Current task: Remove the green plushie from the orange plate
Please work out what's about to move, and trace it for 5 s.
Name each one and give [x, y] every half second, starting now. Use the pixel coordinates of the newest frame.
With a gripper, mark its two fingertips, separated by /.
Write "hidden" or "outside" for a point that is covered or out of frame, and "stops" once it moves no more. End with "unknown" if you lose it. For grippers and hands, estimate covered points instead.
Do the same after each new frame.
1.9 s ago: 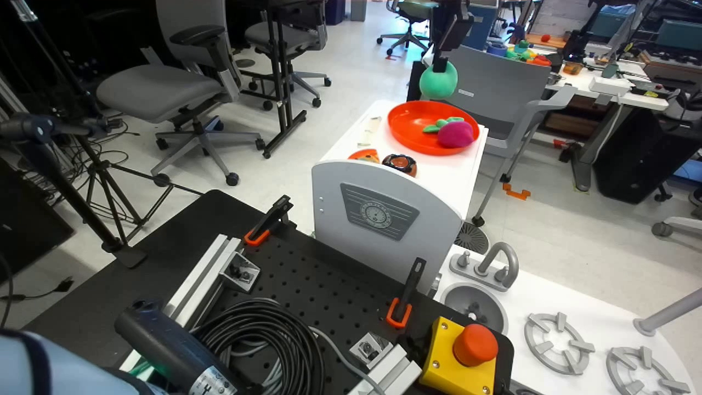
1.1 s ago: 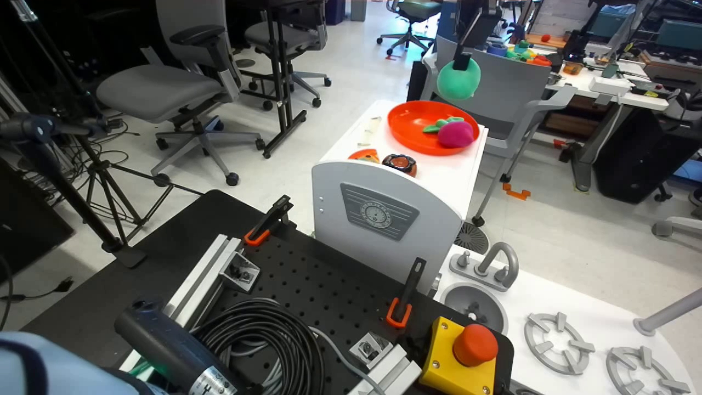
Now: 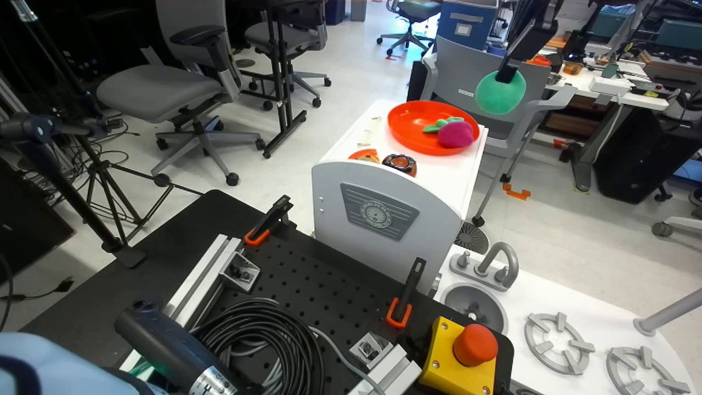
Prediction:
round green plushie: [500, 92] [509, 96] [507, 98] [478, 100] [452, 89] [453, 88] [459, 87] [483, 86] [495, 83] [486, 81] [484, 79]
gripper: [502, 83]/[502, 81] [511, 86]/[511, 85] [510, 89]/[510, 87] [477, 91]/[477, 89] [447, 77]/[447, 76] [439, 72]/[440, 71] [460, 81]/[459, 79] [485, 82]/[483, 82] [495, 72]/[493, 71] [484, 72]/[481, 71] [485, 67]/[482, 66]

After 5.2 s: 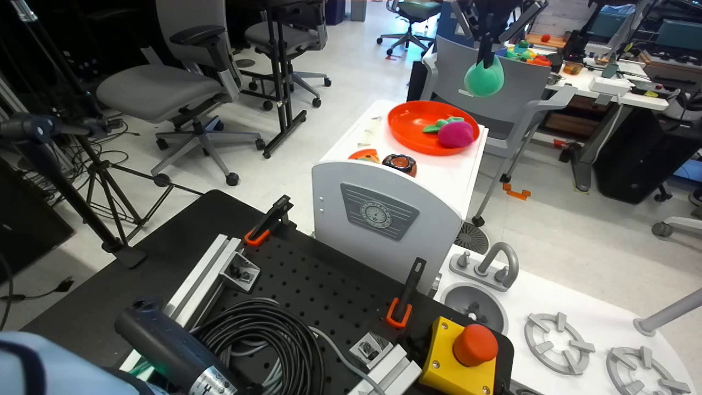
round green plushie: [485, 78] [491, 84] [501, 99] [505, 115] [508, 125] [515, 133] [536, 123] [552, 103] [556, 85] [539, 88] [519, 96]
gripper: [486, 67]/[483, 67] [494, 73]/[492, 72] [505, 91]/[502, 89] [508, 108]/[505, 107] [512, 117]/[510, 115] [517, 122]/[515, 120] [538, 122]/[535, 120] [561, 84]/[557, 84] [561, 70]/[557, 69] [537, 79]/[534, 79] [522, 86]/[519, 86]

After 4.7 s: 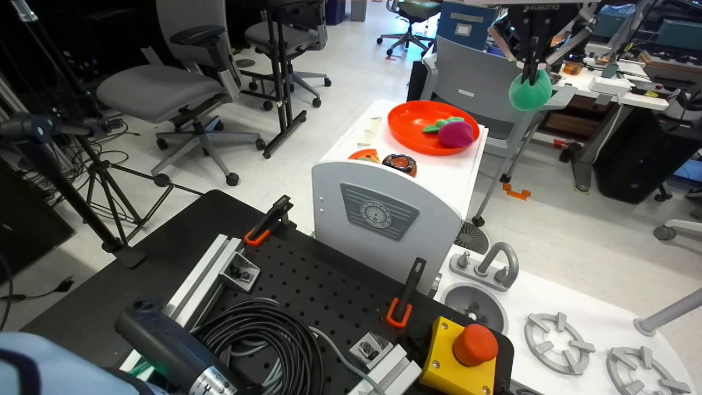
round green plushie: [531, 91] [513, 98] [493, 102] [473, 105] [460, 104] [457, 98] [460, 92] [462, 86] [461, 89] [470, 100] [476, 105]
gripper: [530, 82]/[527, 82] [514, 89]/[511, 89] [484, 93]/[482, 92] [474, 97]/[471, 96] [463, 94]/[460, 93] [460, 86]/[458, 85] [464, 81]/[462, 80] [465, 73]/[463, 72] [464, 78]/[462, 76] [474, 90]/[472, 88] [482, 95]/[480, 92]

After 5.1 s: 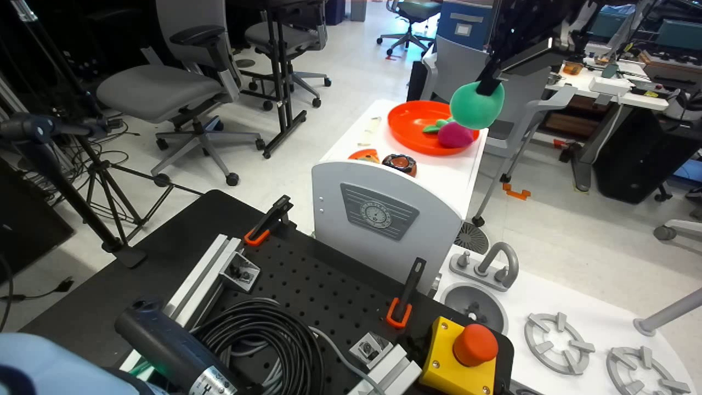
round green plushie: [477, 105] [480, 101] [490, 90] [506, 94] [498, 86] [481, 77] [472, 78] [471, 81] [487, 81] [499, 77] [499, 69]
gripper: [482, 94]/[481, 92] [484, 91]/[483, 89] [493, 80]/[492, 78] [508, 83]/[506, 82] [504, 73]/[502, 72] [481, 67]/[480, 65] [474, 67]/[472, 66] [472, 71]/[471, 69] [490, 76]/[488, 75] [499, 66]/[497, 65] [496, 57]/[493, 57]

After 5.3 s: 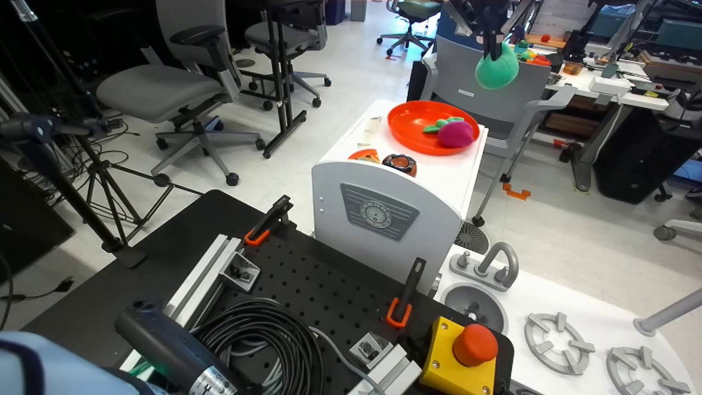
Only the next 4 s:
gripper: [495, 58]/[492, 58] [506, 56]/[481, 57] [522, 49]/[467, 51] stops

